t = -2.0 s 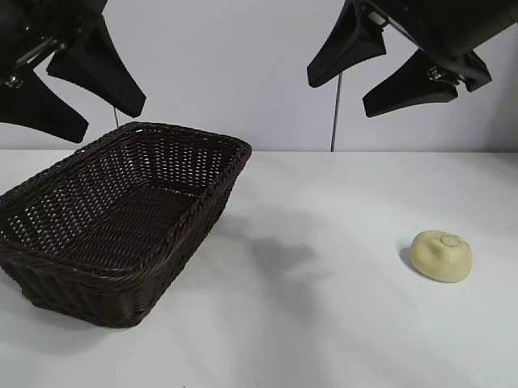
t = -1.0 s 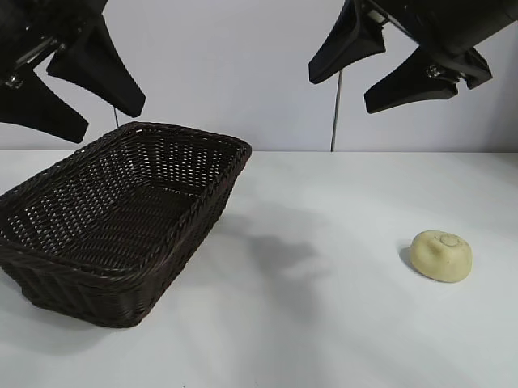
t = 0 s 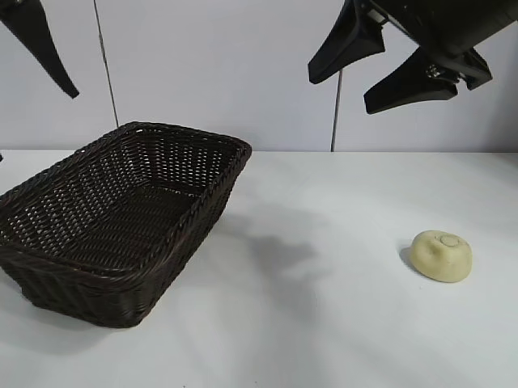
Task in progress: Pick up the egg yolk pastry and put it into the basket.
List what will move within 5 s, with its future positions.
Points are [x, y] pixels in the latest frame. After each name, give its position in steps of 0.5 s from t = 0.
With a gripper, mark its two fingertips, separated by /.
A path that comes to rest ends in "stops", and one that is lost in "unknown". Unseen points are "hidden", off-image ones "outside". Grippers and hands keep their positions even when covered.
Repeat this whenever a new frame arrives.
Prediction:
dark brown wicker basket: [120, 222] [120, 222] [120, 222] [120, 222] [122, 222] [134, 218] [131, 193] [169, 201] [215, 225] [217, 233] [219, 238]
left gripper: [76, 96]/[1, 158] [60, 155]/[0, 191] [61, 206]/[1, 248] [79, 230]/[13, 289] [85, 260]/[41, 294] [69, 251]/[42, 280] [33, 209]/[13, 232] [53, 217]/[29, 228] [106, 220]/[81, 224] [110, 226]/[84, 226] [134, 210]/[69, 224]

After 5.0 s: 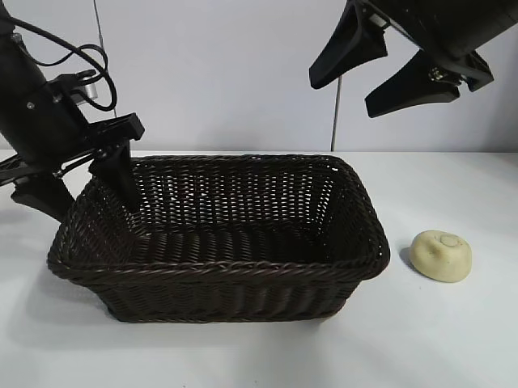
right gripper: [312, 86]/[369, 114] [312, 88]/[368, 117] [312, 90]/[368, 119] [312, 93]/[368, 121] [311, 98]/[368, 127] [311, 99]/[367, 129] [311, 99]/[367, 130] [318, 102]/[377, 134] [391, 110]/[456, 132] [423, 165]/[488, 185] [420, 235]/[480, 249]

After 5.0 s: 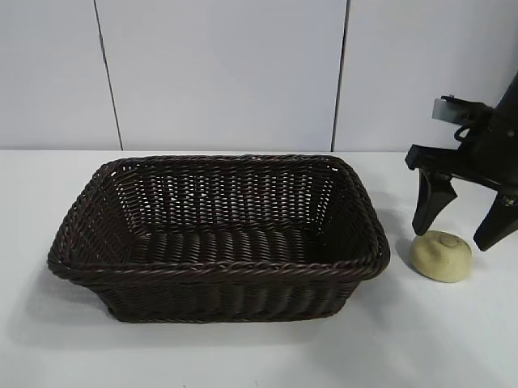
pale yellow egg yolk pastry: [441, 256] [444, 251] [456, 198] [463, 112] [356, 102] [263, 97] [234, 151] [235, 205] [236, 240] stops
right gripper: [418, 234]/[481, 249] [438, 247]/[470, 248] [458, 202]/[476, 198] [464, 116]/[484, 115] [356, 107]/[376, 105] [263, 105]/[284, 103] [236, 157]/[255, 155] [221, 202]/[259, 205] [210, 214]/[265, 226] [268, 188]/[326, 194] [343, 166]/[402, 165]

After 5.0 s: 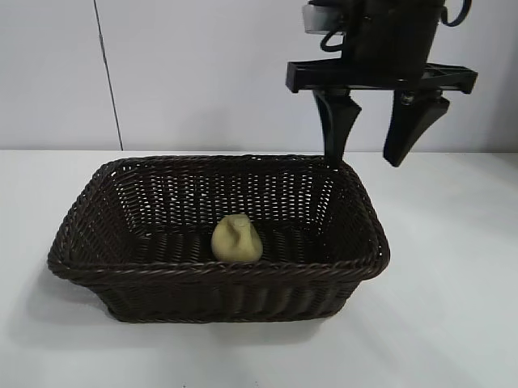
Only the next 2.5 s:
right gripper: [333, 167]/[394, 166] [453, 152]/[497, 152] outside outside outside outside

